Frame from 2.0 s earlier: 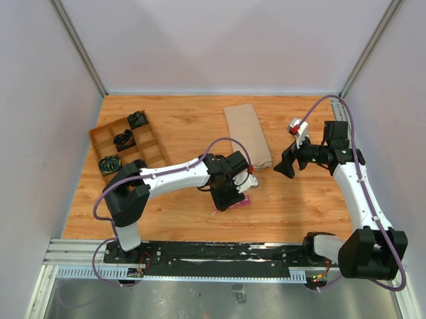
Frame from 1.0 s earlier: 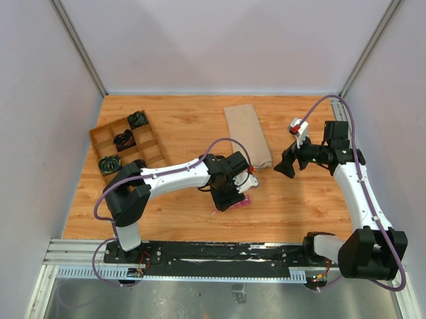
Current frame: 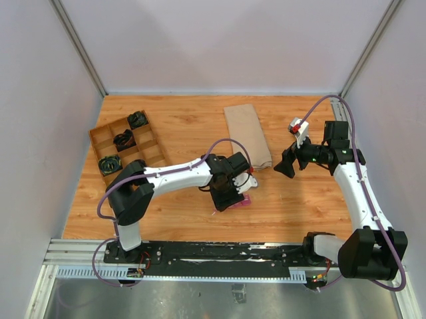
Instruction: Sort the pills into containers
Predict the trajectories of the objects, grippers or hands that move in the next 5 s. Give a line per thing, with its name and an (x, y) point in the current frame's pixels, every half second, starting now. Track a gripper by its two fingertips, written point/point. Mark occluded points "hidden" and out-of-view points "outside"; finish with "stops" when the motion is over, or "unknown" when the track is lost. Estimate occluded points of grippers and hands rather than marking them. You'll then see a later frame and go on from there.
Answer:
clear jar of yellow pills: hidden hidden hidden hidden hidden hidden hidden hidden (223, 193) (206, 189) (190, 184)
robot's left gripper: (218, 199)/(223, 211) (219, 199)/(223, 210) (218, 200)/(222, 211) (218, 200)/(222, 212) (218, 199)/(222, 210) (218, 199)/(222, 211) (217, 200)/(221, 211) (218, 196)/(222, 208) (218, 194)/(223, 208) (210, 194)/(215, 208) (200, 181)/(205, 198)
robot's right gripper: (275, 167)/(287, 151) (275, 167)/(288, 151) (275, 167)/(288, 151) (276, 167)/(289, 151) (276, 167)/(289, 151) (276, 167)/(289, 150) (276, 166)/(289, 150) (276, 167)/(289, 150) (269, 178)/(276, 155) (257, 195)/(255, 168) (232, 184)/(221, 162)

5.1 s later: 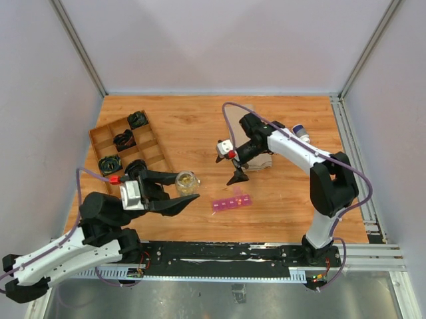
clear jar of yellow pills: (186, 183) (187, 184) (188, 185) (189, 186) (189, 186) (190, 187) (201, 191) (219, 195) (229, 194) stops
small round jar lid: hidden hidden hidden hidden hidden hidden hidden (239, 162) (252, 170) (246, 179) (241, 181)
robot's left gripper: (194, 175)/(200, 193) (193, 179)/(199, 195) (192, 179)/(198, 195) (192, 180)/(199, 196) (192, 180)/(199, 196) (192, 181)/(199, 196) (207, 186)/(210, 202) (225, 193)/(227, 209) (231, 187)/(234, 201) stops
robot's right gripper: (227, 185)/(216, 163) (204, 186)/(196, 166) (200, 188)/(194, 172) (198, 188)/(194, 177) (197, 188)/(194, 179) (196, 186)/(194, 178) (208, 167)/(207, 158) (240, 165)/(240, 156) (253, 175)/(253, 165) (245, 186)/(242, 175) (241, 188)/(238, 178)

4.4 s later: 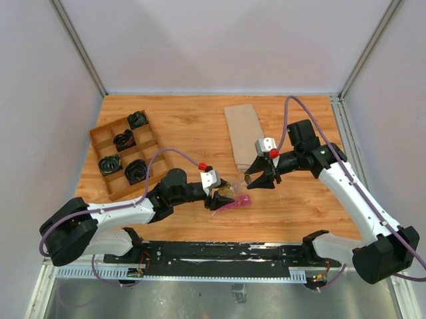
small round jar lid: (248, 179) (241, 181) (241, 182) (240, 184) (240, 186) (240, 186) (239, 187) (239, 189) stops
robot's left gripper: (231, 186)/(235, 200) (232, 189)/(235, 202) (232, 190)/(235, 203) (233, 191)/(235, 204) (233, 191)/(235, 204) (233, 191)/(235, 204) (232, 194)/(234, 207) (233, 194)/(234, 207) (233, 195)/(234, 207) (232, 198)/(233, 210) (231, 199)/(233, 211)
robot's right gripper: (247, 186)/(245, 175) (241, 188)/(238, 178) (241, 189)/(238, 179) (241, 192)/(237, 181) (239, 194)/(236, 182) (241, 199)/(235, 180) (244, 201)/(237, 176) (240, 198)/(235, 177) (239, 195)/(235, 181) (239, 196)/(236, 185) (240, 198)/(236, 187)

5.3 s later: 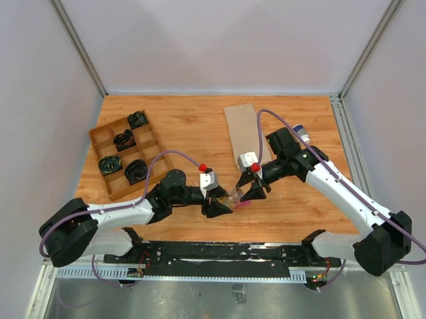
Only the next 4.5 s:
robot's right gripper: (240, 200)/(236, 188) (240, 203)/(235, 187) (244, 204)/(235, 179) (246, 206)/(237, 184) (245, 206)/(237, 186) (243, 206)/(236, 190) (242, 205)/(237, 192) (241, 201)/(236, 190) (238, 199)/(235, 188) (232, 192)/(230, 183)

